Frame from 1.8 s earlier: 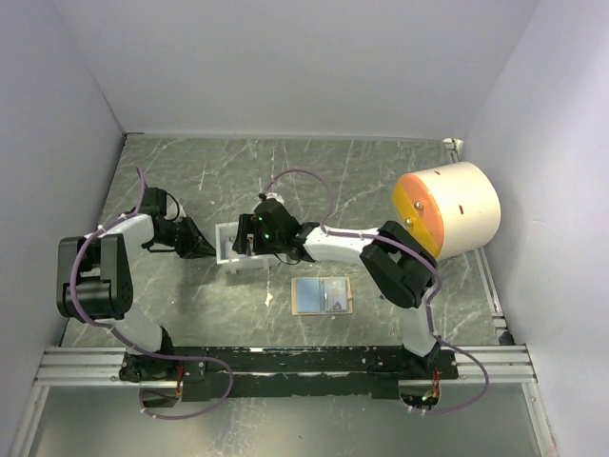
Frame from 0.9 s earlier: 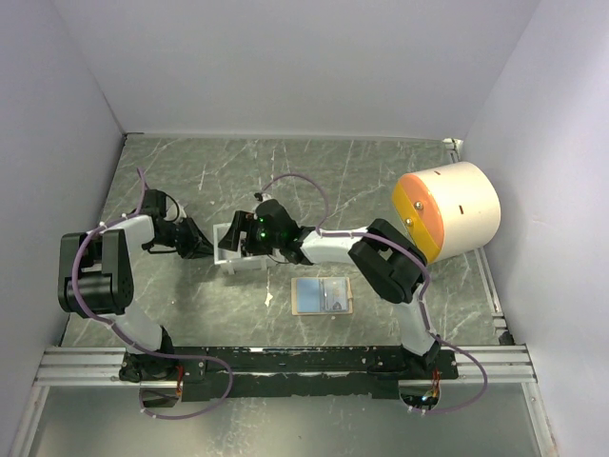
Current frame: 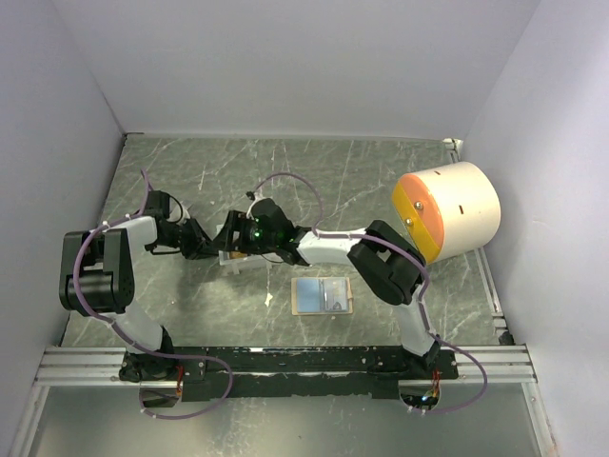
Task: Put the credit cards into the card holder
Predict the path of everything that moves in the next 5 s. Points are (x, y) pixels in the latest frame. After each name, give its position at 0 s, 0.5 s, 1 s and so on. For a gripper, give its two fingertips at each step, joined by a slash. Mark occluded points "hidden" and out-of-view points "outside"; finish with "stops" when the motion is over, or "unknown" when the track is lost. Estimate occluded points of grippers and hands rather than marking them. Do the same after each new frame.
robot's right gripper: (210, 246)/(228, 248) (206, 242)/(225, 242) (217, 241)/(243, 239) (234, 246)/(263, 246) (225, 247)/(251, 250) (223, 241)/(245, 246) (213, 244)/(234, 248) (216, 246)/(238, 248) (220, 249)/(233, 250) (222, 244)/(232, 245) (225, 241)/(227, 241)

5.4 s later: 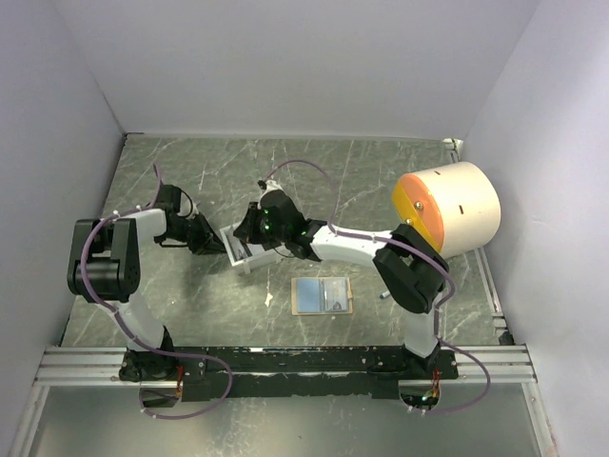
silver credit card: (253, 246) (274, 258) (297, 273) (320, 287) (332, 294) (331, 294) (329, 294) (328, 294) (327, 294) stops
robot's left gripper: (228, 250)/(229, 250) (218, 238)/(219, 237) (244, 248)/(244, 248) (282, 280)/(282, 280) (295, 306)/(295, 306) stops
robot's right gripper: (234, 234)/(236, 234) (246, 231)/(247, 231) (289, 247)/(290, 247) (321, 273)/(323, 274) (333, 284)/(334, 285) (331, 284)/(332, 284) (329, 284)/(331, 285) (330, 287)/(331, 288) (328, 288)/(329, 289) (327, 286)/(328, 286) (322, 286)/(324, 287)

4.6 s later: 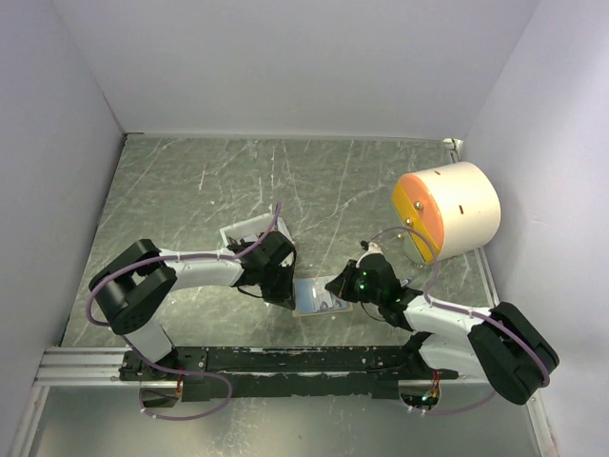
tan card holder: (322, 296) (323, 296) (324, 295) (324, 295) (324, 295) (319, 297) (296, 300) (295, 300) (293, 301) (285, 303) (275, 304)
silver credit card: (325, 295) (322, 295) (319, 296) (316, 296) (311, 297) (305, 298) (283, 301) (282, 301) (280, 303) (271, 303) (261, 303)
robot's left gripper: (294, 307)/(294, 307) (296, 307)/(296, 307) (297, 307)/(297, 307) (297, 306)/(297, 306) (289, 304)/(297, 304) (282, 293)/(292, 292) (256, 281)/(266, 279) (245, 278)/(254, 276) (249, 285)/(256, 283) (253, 291)/(260, 290) (243, 290)/(252, 287)
robot's right gripper: (327, 286)/(328, 286) (321, 287)/(324, 288) (316, 290)/(325, 292) (309, 292)/(322, 294) (325, 283)/(350, 287) (319, 289)/(342, 290) (298, 301)/(320, 297) (313, 302)/(327, 298) (312, 304)/(322, 299) (305, 305)/(314, 299) (285, 316)/(295, 308)

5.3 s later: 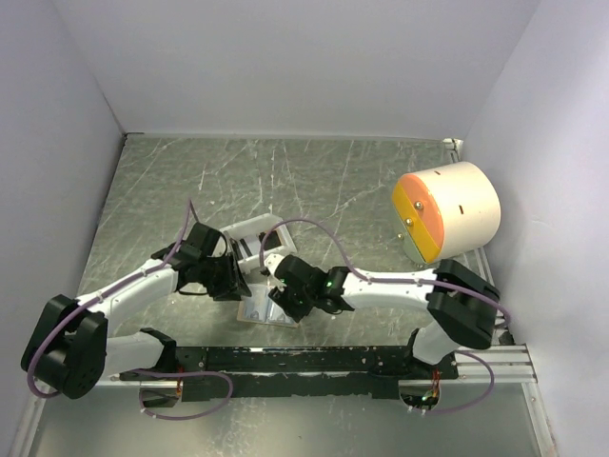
robot's left gripper: (240, 297)/(250, 293) (237, 300)/(248, 295) (236, 300)/(247, 296) (237, 302)/(247, 297) (245, 306)/(253, 300) (259, 299)/(266, 293) (260, 299)/(264, 296) (262, 303)/(269, 298) (255, 293)/(263, 288) (260, 303)/(263, 302) (262, 305)/(264, 304)
robot's right gripper: (287, 313)/(295, 302) (287, 317)/(293, 304) (290, 319)/(293, 305) (294, 315)/(296, 301) (297, 307)/(297, 305) (288, 304)/(289, 303) (282, 303)/(283, 301) (278, 307)/(279, 306) (280, 312)/(280, 310) (277, 313)/(277, 310) (274, 317)/(278, 306)

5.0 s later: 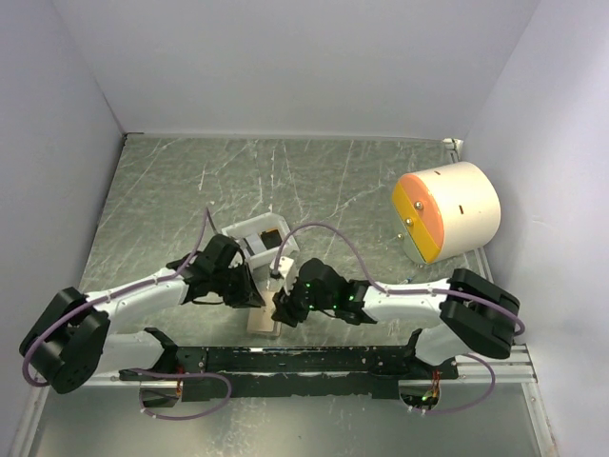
robot's right gripper: (272, 316)/(278, 305) (277, 300)/(290, 299) (278, 310)/(288, 311) (276, 312)/(281, 312) (277, 312)/(282, 312) (279, 311)/(284, 311) (280, 307)/(285, 307) (275, 309)/(279, 309) (274, 308)/(279, 308) (278, 305)/(283, 305) (281, 310)/(286, 311)

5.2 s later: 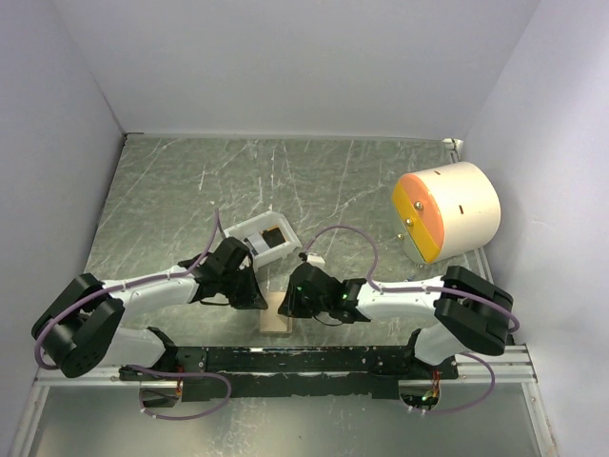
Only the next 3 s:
robot's left gripper: (266, 306)/(266, 306) (266, 306)/(267, 306) (266, 306)/(267, 306) (266, 306)/(267, 306) (261, 297)/(266, 296) (232, 247)/(259, 241) (206, 234)/(234, 234)
robot's right gripper: (279, 310)/(283, 311) (276, 309)/(280, 310) (278, 310)/(280, 310) (277, 310)/(280, 310) (275, 309)/(279, 308) (283, 262)/(319, 262) (334, 250)/(366, 256)

